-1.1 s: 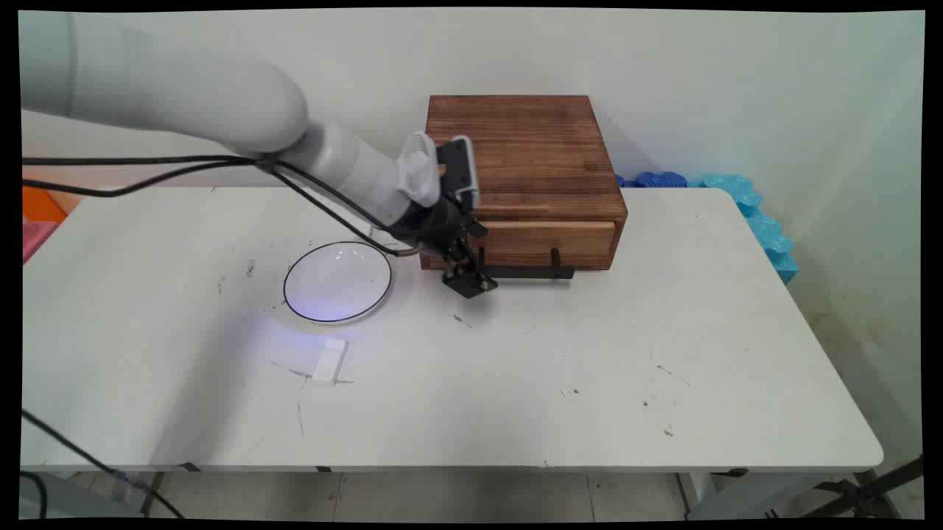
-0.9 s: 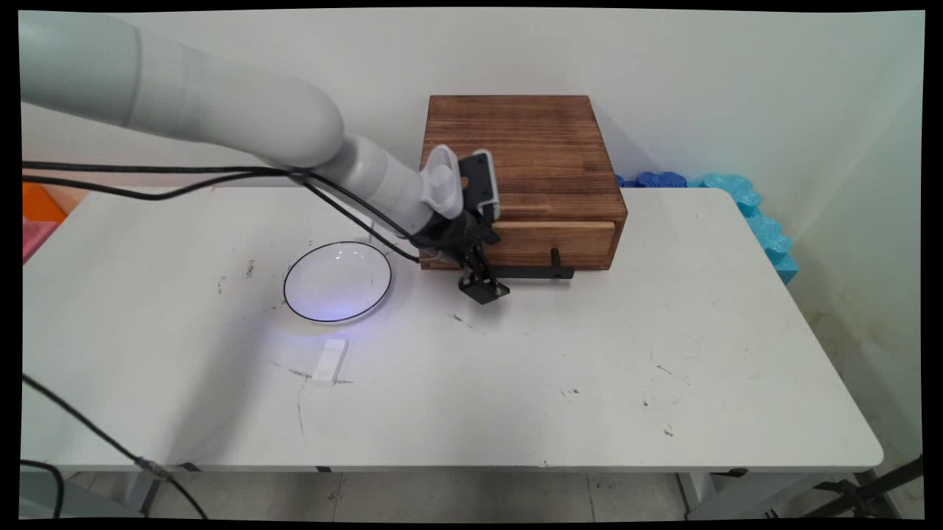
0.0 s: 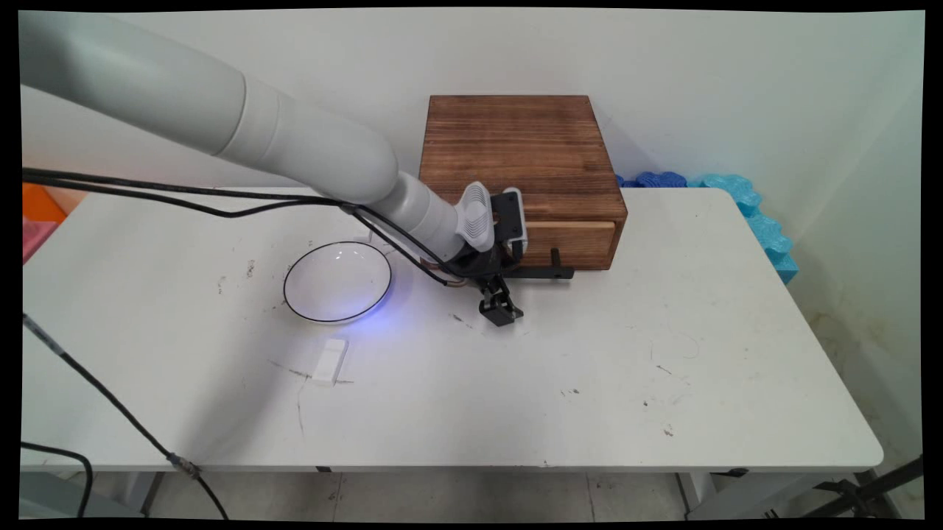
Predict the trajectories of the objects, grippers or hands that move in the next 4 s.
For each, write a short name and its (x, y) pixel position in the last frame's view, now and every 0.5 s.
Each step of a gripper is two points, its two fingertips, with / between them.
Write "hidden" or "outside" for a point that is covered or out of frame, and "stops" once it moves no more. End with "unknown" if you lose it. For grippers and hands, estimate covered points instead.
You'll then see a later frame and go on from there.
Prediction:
wooden drawer with black handle: (519, 211) (519, 214) (522, 227) (523, 245) (525, 265) (528, 285) (530, 301) (532, 318) (533, 330)
silver table knife: hidden hidden hidden hidden (516, 230) (519, 249) (520, 266) (522, 282) (523, 294)
silver fork: hidden hidden hidden (535, 252) (539, 274) (541, 297) (544, 316) (546, 336) (548, 350)
black robot gripper: (508, 289)/(510, 266) (511, 291)/(513, 272) (514, 308)/(516, 290) (514, 334)/(516, 316) (514, 361)/(516, 343) (514, 391)/(516, 372) (515, 418)/(516, 398) (515, 444)/(517, 424) (516, 464)/(517, 443)

